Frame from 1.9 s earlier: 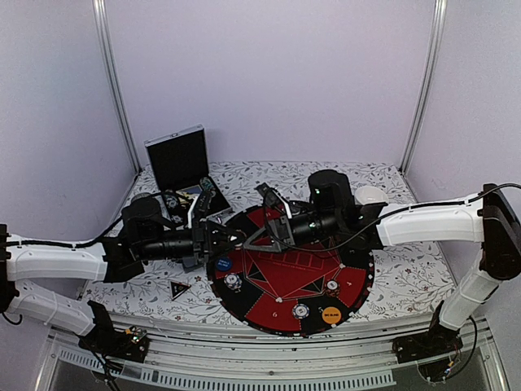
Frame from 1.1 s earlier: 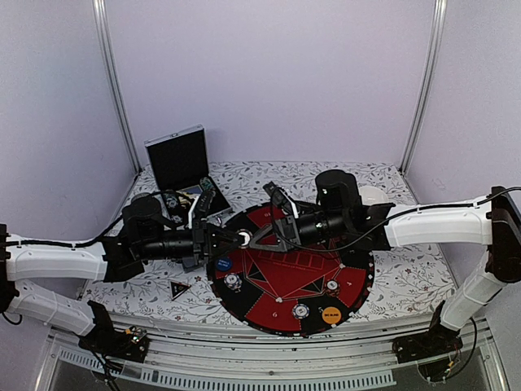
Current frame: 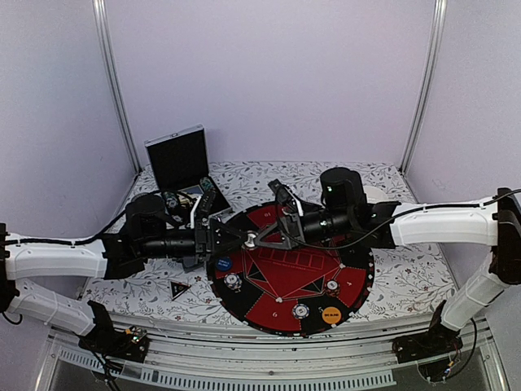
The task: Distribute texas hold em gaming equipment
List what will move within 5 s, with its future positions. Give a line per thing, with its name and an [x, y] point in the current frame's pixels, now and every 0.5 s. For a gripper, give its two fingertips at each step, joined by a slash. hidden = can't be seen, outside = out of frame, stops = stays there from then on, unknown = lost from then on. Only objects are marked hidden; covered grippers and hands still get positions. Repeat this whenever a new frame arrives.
white and black poker chip: [251, 239] [282, 256] [314, 272] [333, 282] [333, 282] [332, 284] [332, 284] stops
robot's left gripper: [240, 245]/[247, 237] [220, 238]/[238, 232] [219, 240]/[238, 237] [220, 243]/[239, 240] [221, 243]/[240, 241] [221, 244]/[240, 241] [222, 242]/[241, 240] [223, 243]/[242, 241] [222, 243]/[242, 241] [222, 244]/[242, 243] [217, 241]/[239, 241]
robot's right gripper: [256, 242]/[256, 242] [336, 280]/[336, 280] [338, 283]/[339, 284] [335, 281]/[336, 282] [336, 283]/[338, 284] [339, 282]/[345, 285] [320, 262]/[349, 258] [317, 278]/[347, 267] [318, 283]/[348, 271] [325, 288]/[355, 276] [310, 260]/[340, 248]

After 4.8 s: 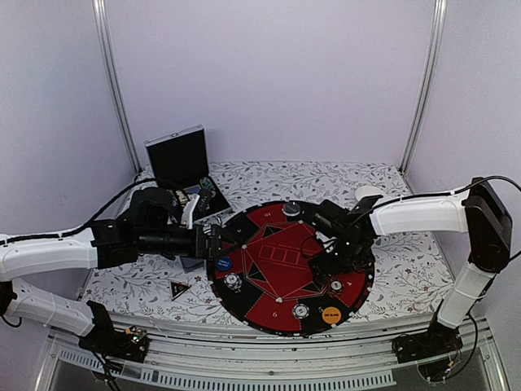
deck of blue-backed cards: [190, 257] [190, 257] [190, 257] [191, 257] [191, 257] [191, 257] [191, 258] [193, 260] [187, 248] [170, 211] [164, 201]
blue-backed playing card: [190, 256] [190, 256] [190, 256] [191, 256] [191, 256] [191, 256] [191, 257] [193, 259] [187, 247] [170, 211] [164, 201]
robot's left gripper: [221, 244]/[241, 243] [196, 228]/[224, 229] [171, 243]/[198, 238] [165, 256]/[189, 246] [169, 261]/[183, 250] [177, 260]/[188, 249] [182, 258]/[192, 248] [185, 256]/[186, 254] [181, 249]/[183, 247] [157, 197]/[158, 196] [156, 198]/[156, 198]
robot's right gripper: [315, 282]/[345, 270] [329, 197]/[361, 190] [309, 205]/[338, 195] [256, 213]/[278, 206] [213, 237]/[224, 238] [198, 248]/[207, 250] [191, 253]/[198, 256] [189, 256]/[196, 258] [192, 250]/[203, 253] [177, 196]/[186, 192] [164, 207]/[171, 202]

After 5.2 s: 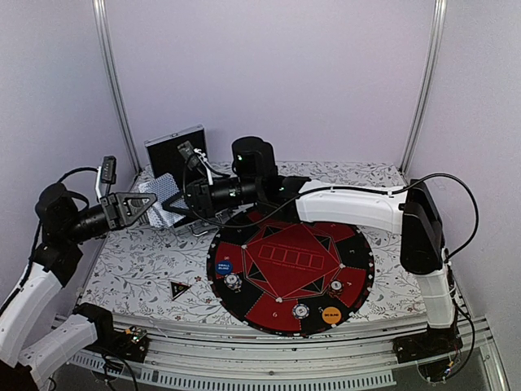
deck of blue-backed cards: [163, 201] [177, 221] [189, 237] [199, 251] [197, 238] [194, 226] [192, 227] [191, 229] [190, 228] [188, 229] [191, 224]
blue-backed playing card: [163, 201] [177, 221] [189, 237] [199, 251] [197, 238] [194, 226] [192, 227] [191, 229] [190, 228] [188, 229] [191, 224]
robot's left gripper: [156, 198]/[156, 198] [160, 207]/[160, 208] [181, 229]/[179, 240] [191, 246]/[191, 249] [191, 237]/[191, 237] [188, 228]/[189, 227] [188, 224]/[189, 224] [189, 225]/[190, 224] [189, 229]/[191, 227] [188, 231]/[189, 229] [186, 229]/[187, 228]
robot's right gripper: [165, 206]/[166, 205] [180, 227]/[181, 225] [202, 256]/[203, 254] [199, 257]/[200, 254] [201, 247]/[215, 211] [188, 241]/[202, 201] [183, 251]/[197, 213] [187, 242]/[196, 217] [187, 246]/[195, 221] [187, 247]/[194, 223] [185, 255]/[198, 216]

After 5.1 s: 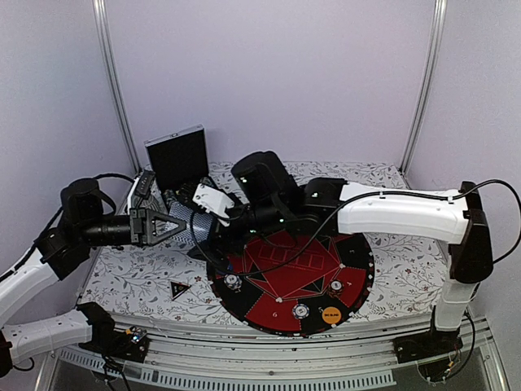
deck of blue-backed cards: [191, 222] [188, 218] [184, 217] [217, 215] [220, 223] [216, 229] [212, 230] [210, 230] [208, 230] stops
blue-backed playing card: [191, 222] [188, 218] [184, 217] [217, 215] [220, 223] [216, 229] [212, 230] [210, 230] [208, 230] stops
robot's left gripper: [185, 226]/[186, 225] [180, 217]/[180, 217] [178, 215]/[178, 215] [155, 183]/[170, 202] [189, 196]/[201, 244] [205, 208]/[211, 252] [210, 211]/[215, 249] [208, 215]/[212, 245] [206, 212]/[212, 240] [205, 220]/[212, 245] [202, 223]/[209, 247]
robot's right gripper: [190, 254]/[203, 216] [192, 219]/[204, 201] [187, 224]/[188, 222] [221, 220]/[224, 220] [227, 227]/[230, 227] [220, 235]/[222, 234] [213, 239]/[215, 239] [212, 237]/[214, 237] [205, 237]/[212, 235] [204, 235]/[214, 233] [207, 233]/[220, 230]

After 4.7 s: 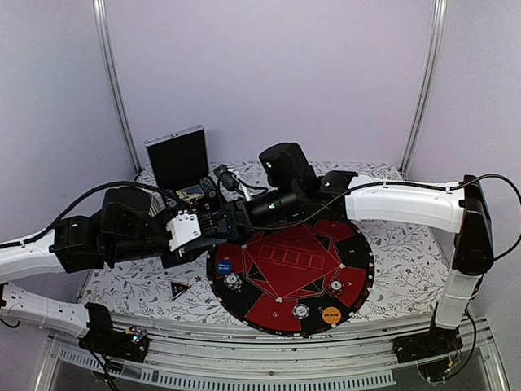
robot's left gripper: [204, 221]/[210, 246] [201, 224]/[208, 249] [200, 225]/[208, 249] [200, 229]/[207, 252] stops
robot's right gripper: [204, 233]/[216, 231] [209, 233]/[222, 230] [209, 234]/[222, 231] [213, 229]/[225, 227] [219, 223]/[224, 222] [219, 230]/[222, 229] [222, 226]/[224, 225] [225, 225]/[226, 225] [228, 223]/[228, 223] [222, 224]/[227, 223] [221, 227]/[225, 227]

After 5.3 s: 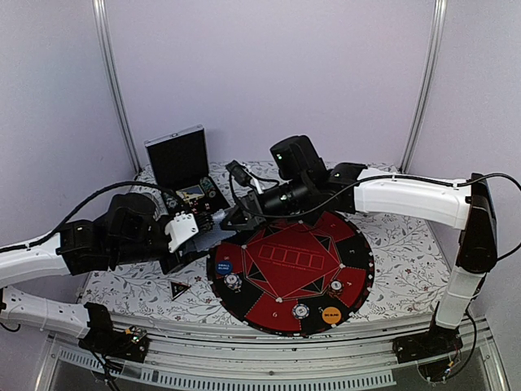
deck of blue-backed cards: [202, 236] [199, 239] [193, 241] [183, 236] [181, 234] stops
blue-backed playing card: [214, 228] [221, 220] [237, 206] [276, 216] [280, 226] [276, 226] [271, 226] [268, 226] [259, 226] [242, 231] [261, 255]
robot's left gripper: [198, 230]/[206, 252] [196, 234]/[205, 255] [191, 237]/[201, 257] [180, 232]/[192, 250] stops
robot's right gripper: [223, 226]/[223, 226] [229, 217]/[230, 217] [242, 197]/[243, 197] [287, 218]/[287, 218] [289, 221]/[290, 221] [288, 223]/[289, 223] [281, 225]/[282, 225] [276, 223]/[276, 223] [271, 221]/[271, 222] [243, 224]/[244, 224] [269, 249]/[269, 249]

